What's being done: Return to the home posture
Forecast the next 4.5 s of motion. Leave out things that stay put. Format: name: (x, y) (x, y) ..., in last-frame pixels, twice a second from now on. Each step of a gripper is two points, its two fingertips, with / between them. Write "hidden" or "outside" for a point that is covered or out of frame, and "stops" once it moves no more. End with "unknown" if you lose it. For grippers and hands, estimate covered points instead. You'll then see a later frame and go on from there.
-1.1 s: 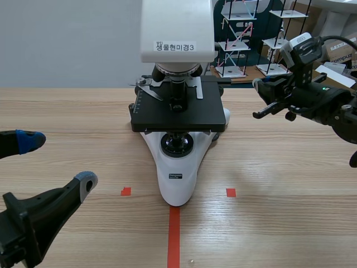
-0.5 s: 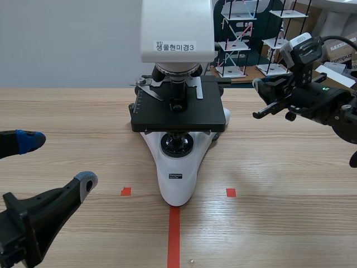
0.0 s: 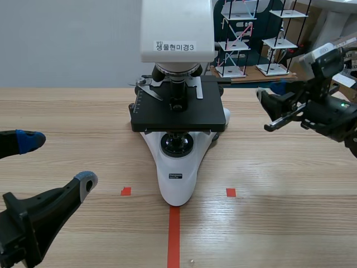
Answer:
robot's right gripper: (264, 91)/(278, 84) (286, 113)/(326, 90) (310, 154)/outside (308, 192)/outside (311, 176)/outside stops

